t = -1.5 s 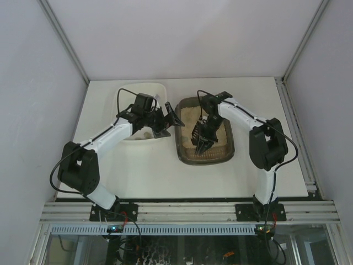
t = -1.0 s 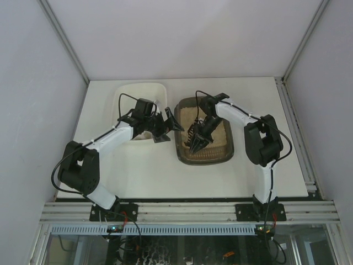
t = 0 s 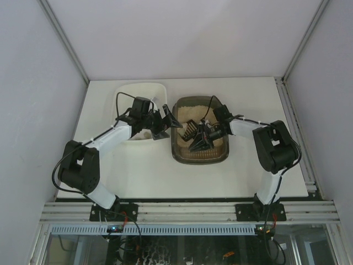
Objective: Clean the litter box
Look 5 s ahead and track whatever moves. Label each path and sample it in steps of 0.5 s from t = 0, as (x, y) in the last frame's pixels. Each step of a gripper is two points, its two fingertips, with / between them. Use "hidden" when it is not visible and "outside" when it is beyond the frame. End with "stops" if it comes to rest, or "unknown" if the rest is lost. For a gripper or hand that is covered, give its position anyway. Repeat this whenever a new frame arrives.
black slotted scoop: (194, 132) (201, 130) (208, 128) (210, 127) (209, 126) (204, 125) (201, 125) (199, 127) (202, 127) (206, 125) (205, 126)
grey litter clump: (184, 126) (192, 124) (201, 122) (203, 124) (203, 127) (198, 125) (195, 124) (192, 128) (197, 130) (201, 128) (199, 127)
robot's left gripper: (170, 136)/(182, 126) (157, 134)/(170, 126) (128, 133)/(142, 128) (115, 145)/(131, 140) (115, 147)/(130, 141) (114, 147)/(130, 141) (116, 152)/(131, 145) stops
robot's right gripper: (189, 149)/(190, 150) (197, 150)/(198, 151) (198, 151)/(198, 152) (198, 150)/(198, 150) (196, 148)/(196, 149) (189, 141)/(189, 142) (191, 136)/(191, 138) (191, 141)/(190, 142) (195, 154)/(196, 155) (199, 152)/(200, 152) (201, 146)/(201, 146)

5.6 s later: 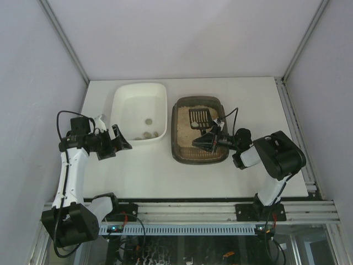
brown litter box with sand: (200, 130) (200, 130) (200, 130) (200, 130) (200, 130) (200, 130) (200, 130) (200, 130) (200, 130) (197, 135) (204, 147)
black slotted scoop: (201, 124) (200, 126) (180, 95) (161, 104) (148, 110) (213, 91) (237, 112) (238, 113) (239, 114) (250, 112) (265, 117)
grey litter clump: (195, 124) (194, 125) (174, 98) hidden hidden (152, 136) (152, 136) (152, 136) (152, 136) (152, 136) hidden
robot's left gripper: (116, 154)/(131, 147) (116, 155)/(131, 148) (109, 151)/(124, 142) (104, 151)/(118, 141) (102, 151)/(117, 141) (118, 127)/(136, 126) (169, 118)/(187, 125) (166, 119)/(182, 121) (174, 123)/(182, 125) (178, 121)/(178, 121) (192, 123)/(193, 124)
robot's right gripper: (192, 141)/(192, 142) (191, 138)/(191, 140) (172, 124)/(173, 125) (159, 141)/(161, 140) (170, 134)/(171, 133) (199, 123)/(201, 123) (218, 137)/(219, 137) (219, 138)/(220, 138) (219, 136)/(220, 137) (224, 134)/(225, 135) (235, 138)/(236, 139)

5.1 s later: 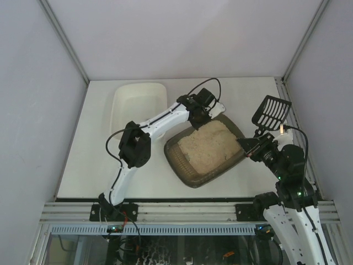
brown litter box with sand: (206, 150) (203, 160) (197, 158) stops
black slotted scoop: (269, 119) (284, 127) (293, 134) (262, 132) (229, 129) (200, 132) (194, 126) (186, 151) (187, 153) (192, 146) (191, 145)
grey litter clump: (187, 157) (183, 155) (181, 146) (181, 146) (181, 146) (181, 146) (181, 146) (181, 146) (181, 146) hidden hidden
robot's left gripper: (198, 126)/(199, 127) (208, 138)/(208, 139) (216, 136)/(215, 139) (219, 115)/(217, 134) (154, 98)/(169, 104) (122, 116)/(141, 115) (112, 126)/(132, 124) (111, 131)/(130, 129) (108, 131)/(128, 128) stops
robot's right gripper: (238, 139)/(239, 140) (252, 146)/(253, 147) (256, 149)/(257, 150) (260, 150)/(261, 151) (231, 159)/(232, 159) (220, 165)/(222, 163) (223, 144)/(224, 142) (221, 155)/(221, 153) (220, 152)/(220, 150) (224, 147)/(224, 145) (220, 146)/(220, 144)

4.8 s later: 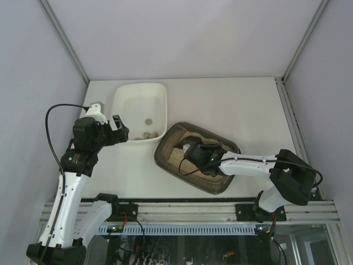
black slotted scoop: (192, 144) (190, 147) (189, 150) (187, 152) (186, 152) (186, 155) (186, 158) (186, 159) (185, 160) stops
robot's left gripper: (107, 132)/(127, 129) (107, 133)/(127, 129) (107, 133)/(127, 130) (108, 133)/(128, 130) (109, 134)/(128, 130) (109, 134)/(128, 131) (132, 152)/(146, 149) (135, 156)/(148, 149) (138, 159)/(152, 153) (137, 152)/(152, 145) (137, 151)/(152, 145)
robot's right gripper: (221, 145)/(221, 143) (219, 150)/(219, 148) (217, 158)/(217, 156) (218, 157)/(218, 155) (214, 163)/(215, 161) (212, 170)/(212, 168) (209, 176)/(210, 174) (211, 175)/(211, 173) (210, 178)/(211, 177) (204, 182)/(205, 181) (198, 188)/(200, 188)

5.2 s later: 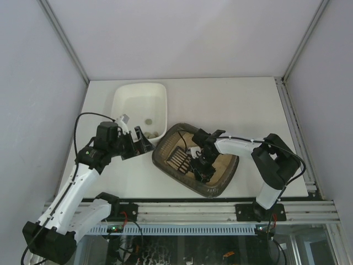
brown litter box with sand: (196, 160) (196, 160) (196, 160) (196, 160) (206, 158) (215, 155) (218, 153) stops
black slotted scoop: (184, 162) (191, 152) (197, 148) (201, 146) (207, 142) (212, 139) (212, 144) (209, 146) (210, 145) (206, 141) (206, 145)
robot's left gripper: (140, 152)/(155, 147) (147, 161)/(164, 159) (148, 162)/(164, 156) (159, 169)/(175, 159) (169, 165)/(175, 162) (183, 151)/(187, 150) (187, 129)/(188, 128) (187, 115)/(195, 114) (175, 142)/(192, 139) (176, 147)/(192, 139) (176, 148)/(190, 138)
robot's right gripper: (198, 188)/(200, 188) (206, 180)/(208, 179) (211, 174)/(213, 174) (210, 172)/(212, 172) (211, 167)/(213, 167) (213, 171)/(215, 171) (212, 177)/(214, 177) (210, 179)/(212, 179) (213, 177)/(215, 177) (210, 173)/(212, 172) (214, 175)/(215, 174)

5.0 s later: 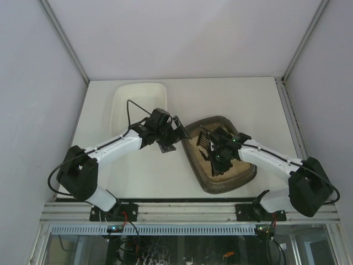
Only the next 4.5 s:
black slotted scoop: (206, 145) (201, 146) (197, 148) (204, 146) (212, 145) (219, 143) (222, 134) (230, 133) (223, 145) (217, 155)
grey litter clump: hidden hidden hidden hidden hidden (212, 135) (217, 127) (227, 132) (226, 146) (224, 157)
robot's left gripper: (176, 148)/(191, 138) (181, 146)/(194, 134) (179, 145)/(192, 133) (176, 144)/(188, 132) (172, 142)/(184, 130) (143, 131)/(158, 122) (120, 134)/(135, 124) (123, 140)/(138, 130) (127, 144)/(139, 134) (128, 147)/(140, 138)
robot's right gripper: (214, 175)/(215, 174) (210, 178)/(212, 177) (199, 178)/(201, 178) (196, 178)/(197, 178) (201, 175)/(202, 175) (206, 169)/(206, 170) (205, 158)/(204, 158) (210, 160)/(209, 160) (207, 171)/(207, 172) (204, 176)/(204, 177)

